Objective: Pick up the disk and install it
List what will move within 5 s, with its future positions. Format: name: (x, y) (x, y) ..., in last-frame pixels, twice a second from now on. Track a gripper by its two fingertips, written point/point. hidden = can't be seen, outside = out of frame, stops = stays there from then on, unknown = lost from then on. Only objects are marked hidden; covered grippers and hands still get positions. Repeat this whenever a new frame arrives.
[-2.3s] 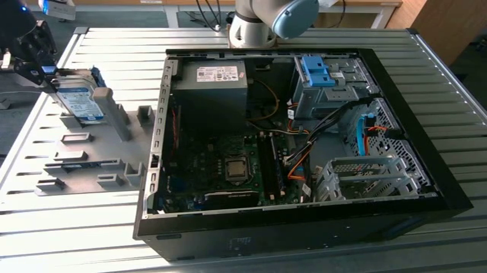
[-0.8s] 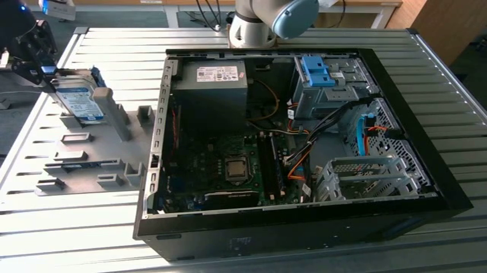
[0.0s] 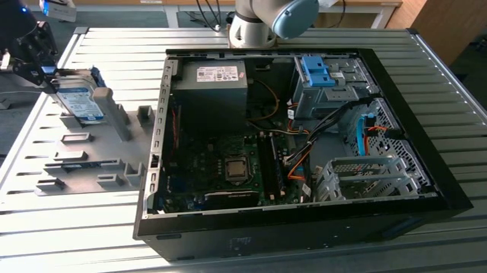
hard disk in blue caddy: (82, 97) (82, 97) (82, 97) (82, 97) (82, 96) (80, 94) (78, 91) (76, 89) (75, 86) stops
gripper: (61, 83)/(55, 96) (61, 85)/(56, 95) (61, 85)/(56, 95) (61, 85)/(56, 95) (60, 84)/(55, 94) (59, 82)/(54, 92) (57, 79)/(52, 89) (54, 75)/(49, 85) (52, 73)/(47, 83) stops

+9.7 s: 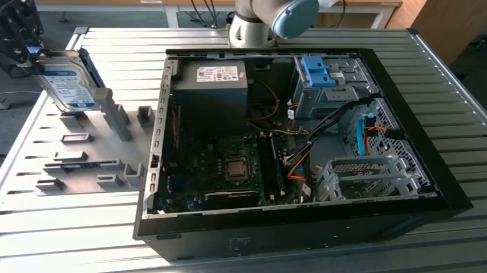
hard disk in blue caddy: (72, 80) (72, 80) (71, 79) (69, 77) (68, 75) (67, 73) (65, 71) (64, 69) (63, 67) (61, 66) (60, 64)
gripper: (48, 67)/(42, 77) (48, 67)/(42, 77) (48, 66)/(42, 76) (45, 63)/(40, 73) (44, 60)/(38, 70) (42, 58)/(36, 68) (41, 56)/(34, 66) (39, 54)/(33, 64) (38, 52)/(32, 62) (37, 50)/(30, 60) (35, 48)/(28, 58)

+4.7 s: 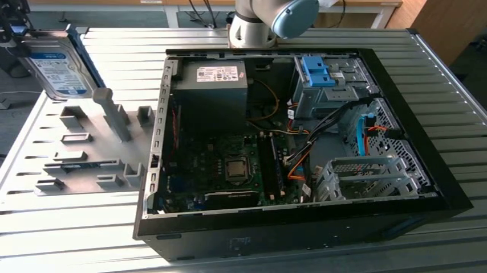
hard disk in blue caddy: (61, 65) (60, 63) (59, 61) (57, 60) (56, 58) (55, 56) (54, 55) (52, 52) (51, 50) (49, 48) (48, 45)
gripper: (36, 49)/(29, 59) (34, 47)/(28, 57) (33, 45)/(26, 55) (32, 43)/(25, 53) (30, 41)/(23, 51) (29, 39)/(22, 50) (28, 38)/(21, 48) (27, 36)/(19, 46) (25, 34)/(18, 44) (24, 31)/(16, 42) (20, 26)/(12, 37)

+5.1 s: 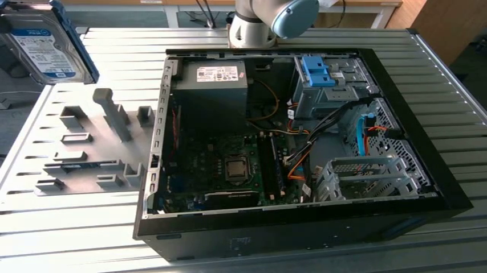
hard disk in blue caddy: (47, 45) (45, 42) (43, 39) (41, 36) (40, 35) (40, 34) (39, 32) (38, 30) (36, 28) (35, 27) (33, 23)
gripper: (20, 26)/(12, 36) (17, 22)/(9, 32) (15, 19)/(6, 29) (12, 15)/(3, 25) (10, 12)/(1, 22) (10, 12)/(1, 22) (10, 12)/(1, 22) (9, 11)/(0, 21) (6, 6)/outside outside outside

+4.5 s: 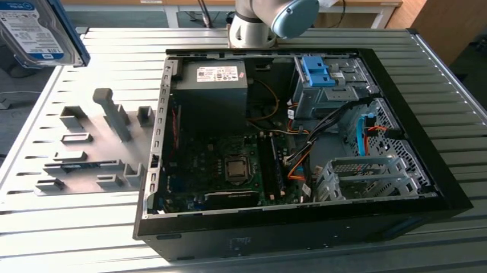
hard disk in blue caddy: (35, 27) (33, 23) (32, 19) (30, 15) (29, 12) (29, 11) (29, 10) (29, 9) (30, 8) (32, 8) (35, 8)

